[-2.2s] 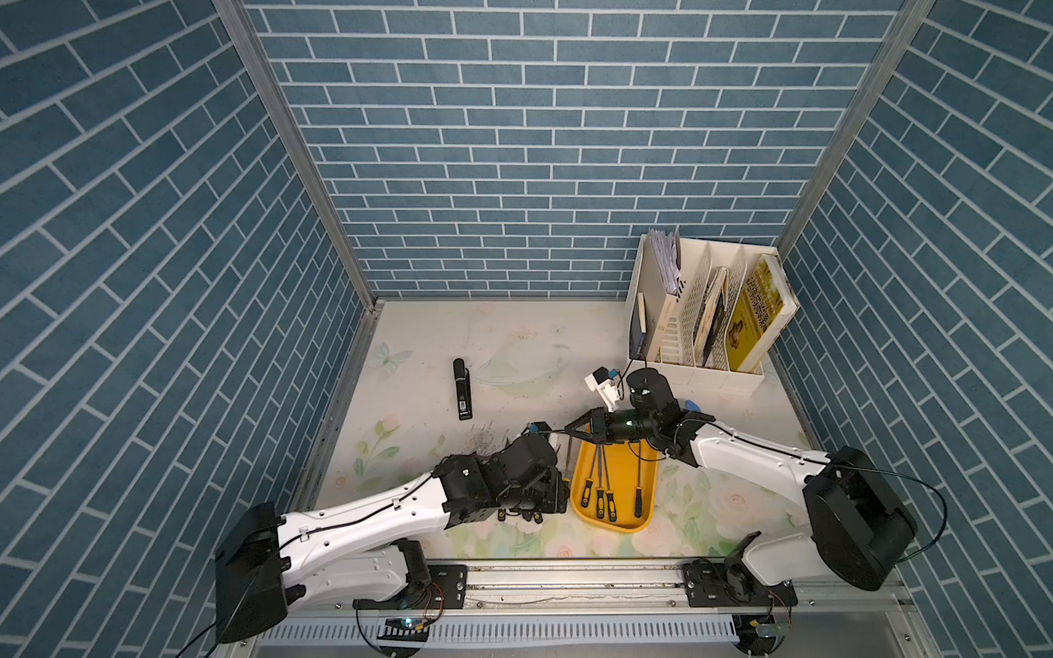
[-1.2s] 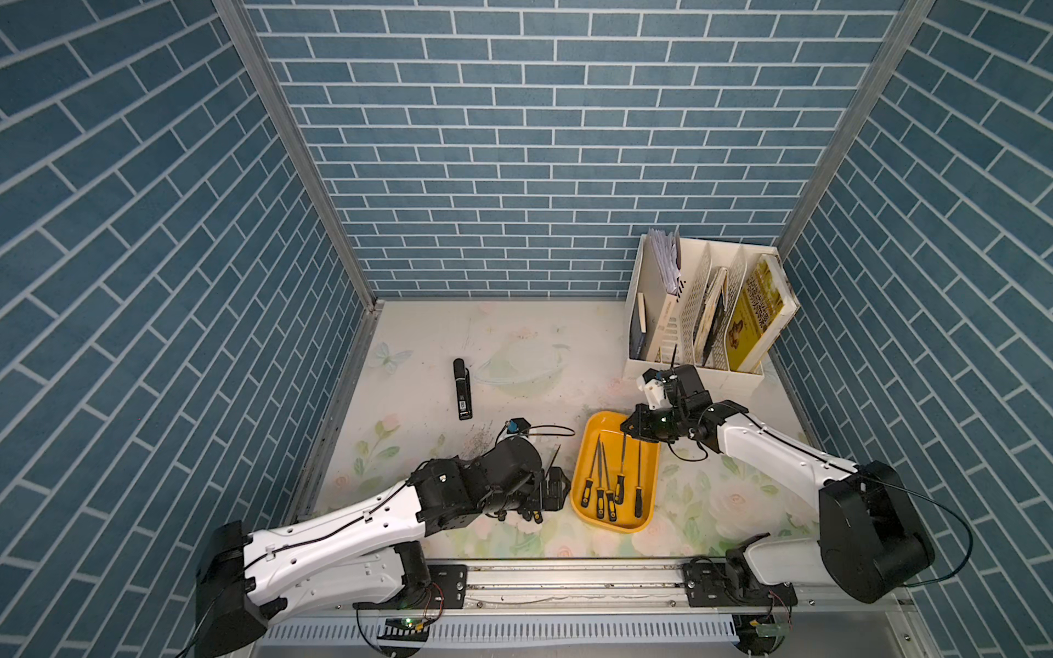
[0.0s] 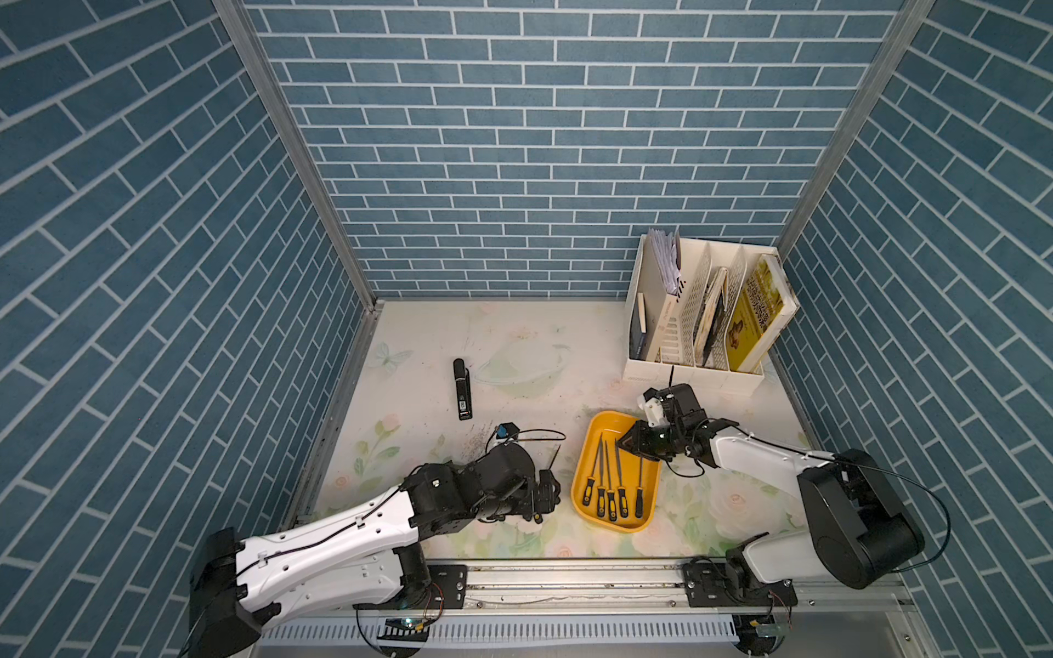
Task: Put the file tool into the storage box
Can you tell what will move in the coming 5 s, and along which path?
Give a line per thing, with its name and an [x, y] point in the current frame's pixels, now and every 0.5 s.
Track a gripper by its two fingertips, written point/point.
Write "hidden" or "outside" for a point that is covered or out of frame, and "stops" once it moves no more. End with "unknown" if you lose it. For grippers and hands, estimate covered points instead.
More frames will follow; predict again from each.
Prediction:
file with black and yellow handle: [502, 492] hidden hidden [501, 491] [506, 479] [530, 465] [561, 466] [587, 463] [617, 468] [638, 477] [636, 483]
robot's left gripper: [516, 491]/[559, 489] [496, 502]/[541, 495] [487, 512]/[512, 509] [490, 504]/[508, 502] [493, 497]/[499, 497] [541, 481]/[546, 481] [554, 486]/[560, 486] [545, 485]/[573, 487] [533, 479]/[575, 482] stops
robot's right gripper: [619, 444]/[626, 446] [618, 436]/[628, 440] [618, 425]/[628, 428] [618, 425]/[627, 428] [617, 425]/[627, 428] [584, 426]/[596, 427] [564, 431]/[575, 431] [561, 427]/[562, 427] [635, 420]/[635, 420] [642, 435]/[642, 435] [636, 445]/[636, 445]

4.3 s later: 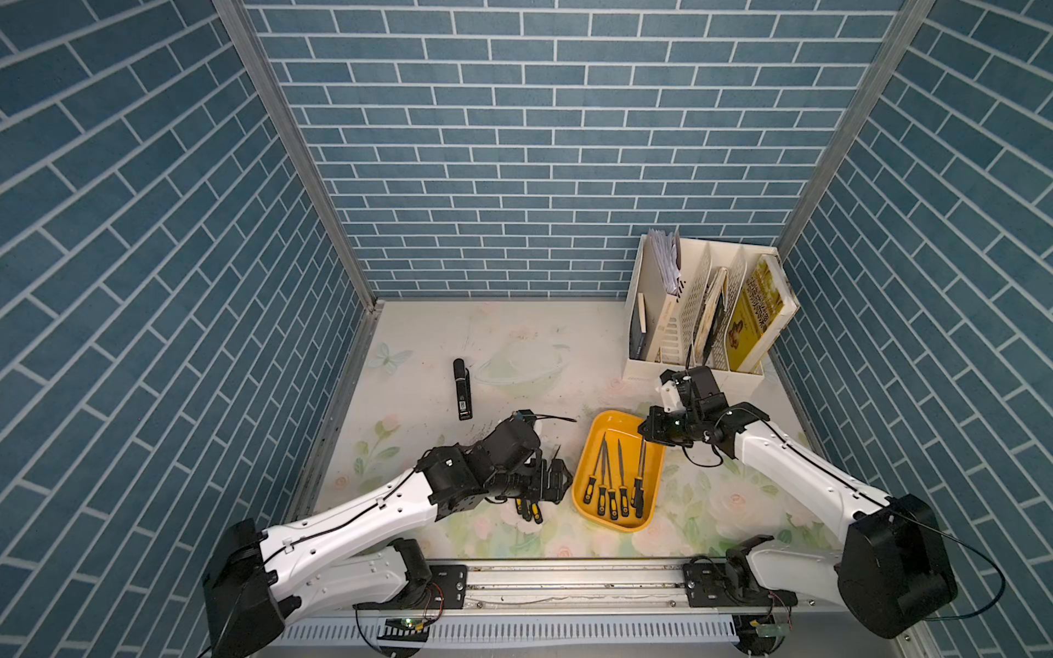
robot's left gripper: [530, 478]/[571, 480] [529, 478]/[570, 479] [525, 476]/[566, 477] [522, 476]/[564, 477] [506, 494]/[544, 492] [513, 503]/[532, 501] [522, 502]/[537, 501] [518, 503]/[531, 503] stops
robot's right gripper: [640, 429]/[641, 430] [639, 440]/[640, 440] [636, 447]/[636, 447] [634, 450]/[642, 452] [629, 430]/[639, 433] [626, 430]/[636, 433] [626, 432]/[636, 435] stops

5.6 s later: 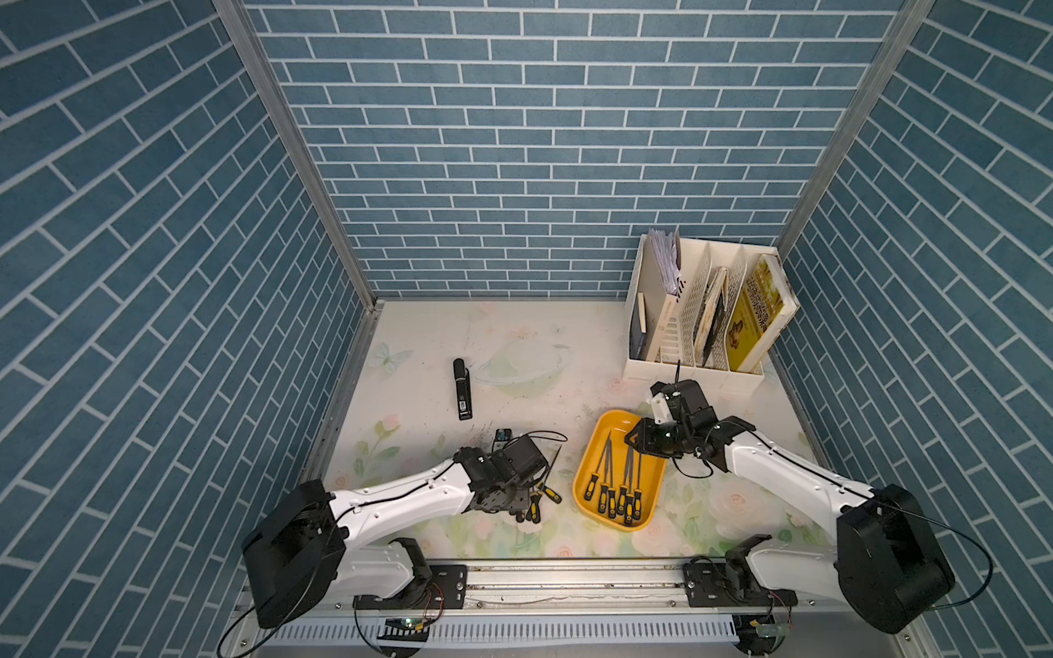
file with black and yellow handle: hidden hidden [505, 490] [517, 476] [533, 476] [551, 476] [575, 474] [599, 471] [597, 481] stops
robot's left gripper: [503, 495]/[518, 495] [503, 495]/[516, 495] [503, 496]/[510, 496] [521, 487]/[527, 487] [541, 492]/[547, 493] [531, 489]/[558, 492] [518, 480]/[560, 483] [514, 479]/[556, 481] [514, 479]/[556, 481] [505, 489]/[548, 488] [507, 506]/[540, 506]
robot's right gripper: [625, 440]/[635, 442] [625, 440]/[634, 443] [625, 441]/[634, 443] [598, 430]/[611, 433] [556, 433]/[567, 434] [549, 437]/[549, 437] [622, 405]/[623, 405] [617, 432]/[618, 432] [606, 440]/[607, 440] [609, 432]/[619, 439] [614, 425]/[624, 432]

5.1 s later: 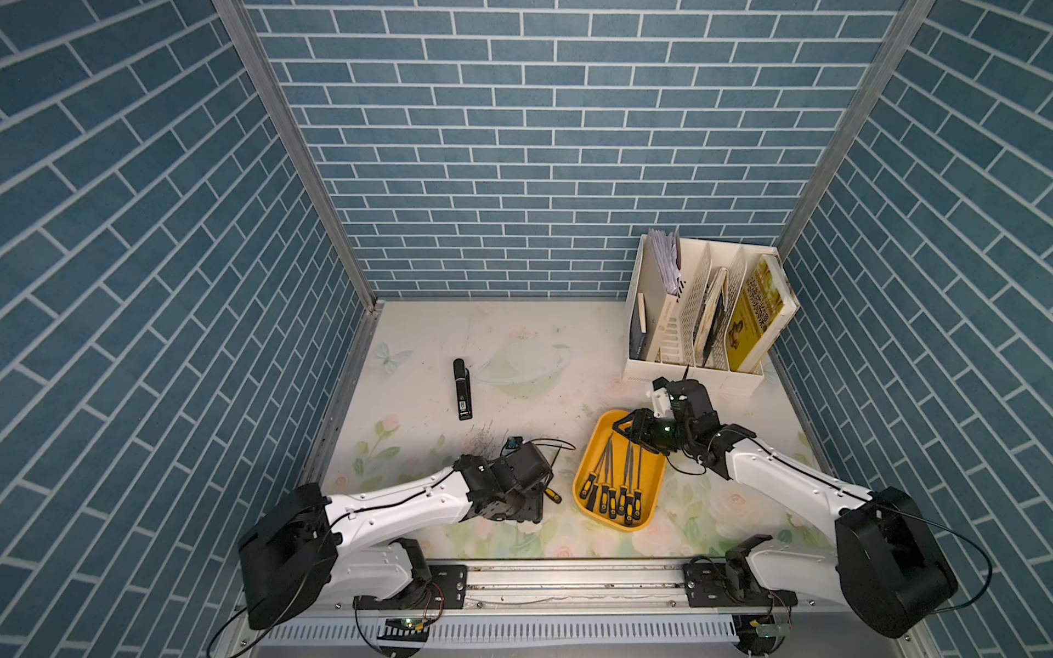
file with black and yellow handle: hidden [533, 495] [535, 493] [540, 486] [548, 478] [563, 473] [600, 462] [617, 486] stops
robot's left gripper: [511, 505]/[540, 505] [527, 500]/[545, 501] [531, 502]/[542, 503] [534, 496]/[542, 496] [547, 492]/[554, 493] [547, 493]/[557, 494] [523, 485]/[565, 488] [516, 490]/[559, 493] [516, 491]/[559, 493] [514, 494]/[556, 497] [510, 502]/[542, 504]
robot's right gripper: [614, 426]/[624, 432] [614, 427]/[624, 433] [615, 429]/[624, 434] [609, 427]/[620, 432] [565, 431]/[576, 436] [557, 440]/[557, 440] [619, 413]/[620, 414] [627, 444]/[628, 444] [628, 454]/[629, 454] [624, 452]/[632, 457] [624, 440]/[632, 445]

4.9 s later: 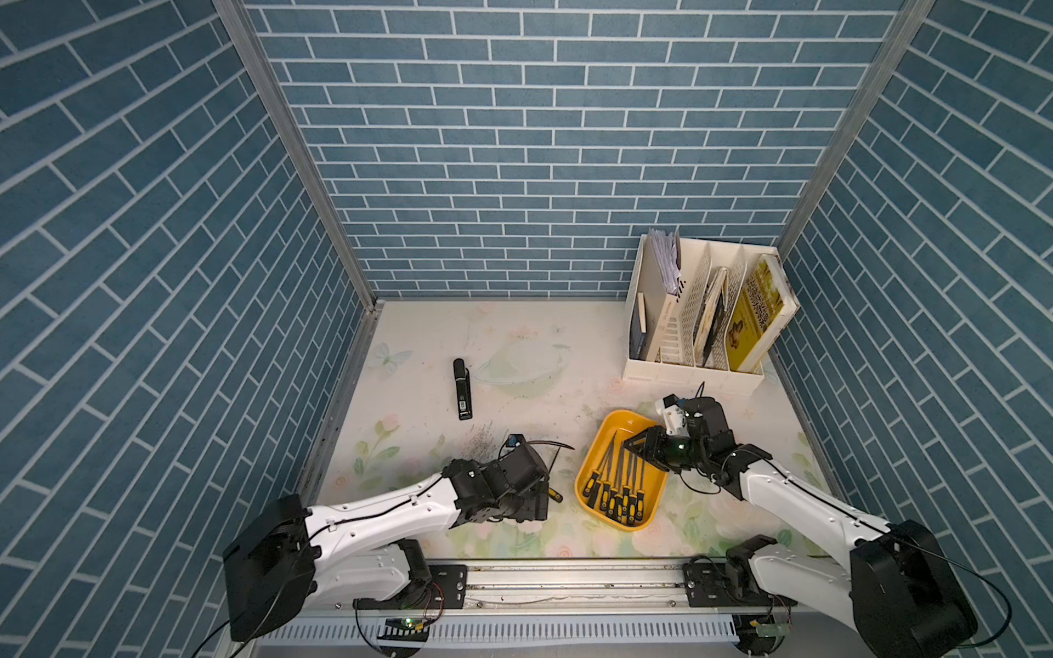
file with black and yellow handle: [522, 495] hidden [522, 495] [521, 494] [517, 491] [530, 478] [548, 480] [566, 482] [607, 470] [610, 488] [610, 490]
robot's left gripper: [509, 500]/[547, 502] [510, 505]/[533, 506] [505, 499]/[529, 498] [503, 503]/[523, 503] [507, 503]/[513, 503] [535, 491]/[540, 492] [553, 498]/[559, 500] [538, 491]/[570, 502] [519, 482]/[560, 491] stops
robot's right gripper: [625, 444]/[633, 449] [625, 441]/[633, 446] [625, 441]/[633, 446] [625, 441]/[633, 446] [624, 441]/[633, 445] [605, 437]/[616, 442] [568, 440]/[578, 442] [578, 433]/[579, 434] [629, 422]/[629, 423] [628, 443]/[628, 443] [624, 445]/[632, 451]

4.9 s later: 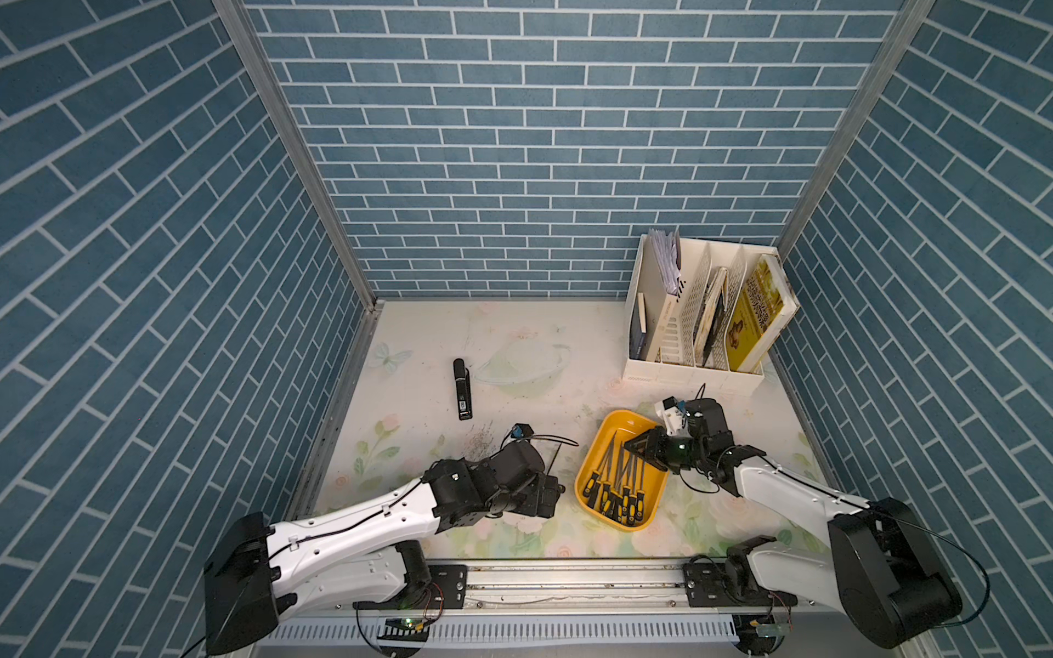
file with black and yellow handle: [541, 485] [541, 485] [541, 485] [543, 480] [547, 477] [551, 482] [556, 485] [584, 469] [600, 469] [599, 478] [599, 479]
robot's left gripper: [517, 486]/[559, 493] [511, 496]/[551, 502] [515, 500]/[540, 504] [532, 497]/[540, 499] [543, 494]/[550, 496] [547, 499]/[554, 501] [547, 497]/[557, 500] [526, 486]/[566, 498] [524, 484]/[564, 495] stops
robot's right gripper: [625, 445]/[631, 450] [625, 436]/[638, 444] [629, 430]/[643, 437] [629, 431]/[642, 438] [606, 432]/[618, 437] [564, 436]/[576, 439] [561, 442]/[562, 443] [613, 410]/[614, 411] [621, 435]/[622, 436] [615, 438]/[619, 441] [617, 435]/[628, 442]

